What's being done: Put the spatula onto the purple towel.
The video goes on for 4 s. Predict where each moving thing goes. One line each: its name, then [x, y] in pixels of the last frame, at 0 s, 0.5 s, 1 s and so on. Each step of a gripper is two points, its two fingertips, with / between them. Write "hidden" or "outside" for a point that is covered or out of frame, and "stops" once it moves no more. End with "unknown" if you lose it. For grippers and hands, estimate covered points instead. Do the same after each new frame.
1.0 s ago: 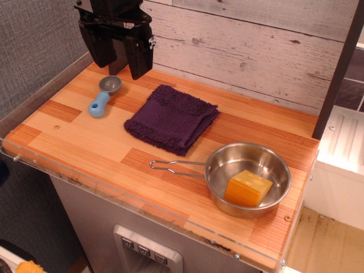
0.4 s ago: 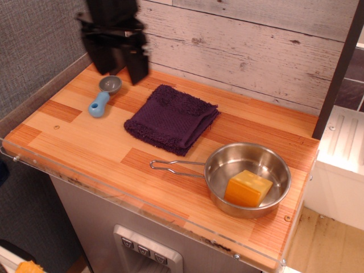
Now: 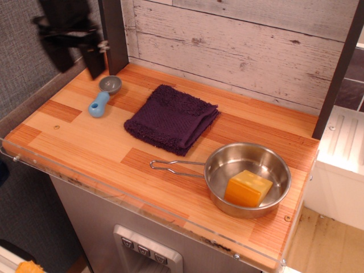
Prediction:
gray scoop with blue handle: [105, 96] [105, 96] [105, 96] [103, 96] [110, 66] [126, 79] [143, 93] [159, 107] [163, 109]
black robot gripper: [65, 71]/[96, 77] [60, 83]/[89, 88] [78, 98]/[108, 102] [87, 102]/[104, 105] [99, 72]/[113, 75] [114, 85]/[132, 89] [128, 97]/[151, 102] [143, 110]/[170, 116] [114, 77]/[151, 84]

